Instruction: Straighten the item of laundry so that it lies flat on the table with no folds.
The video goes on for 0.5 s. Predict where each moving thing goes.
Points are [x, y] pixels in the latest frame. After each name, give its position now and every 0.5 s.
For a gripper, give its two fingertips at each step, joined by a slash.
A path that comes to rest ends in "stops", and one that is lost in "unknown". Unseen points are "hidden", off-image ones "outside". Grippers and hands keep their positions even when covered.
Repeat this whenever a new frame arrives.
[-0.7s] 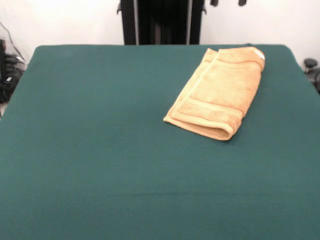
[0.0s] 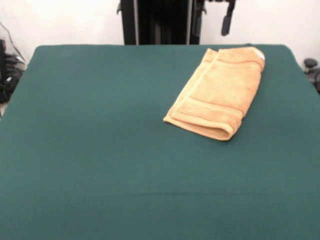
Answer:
gripper: [222, 37]/[201, 37] [190, 38]/[169, 36]

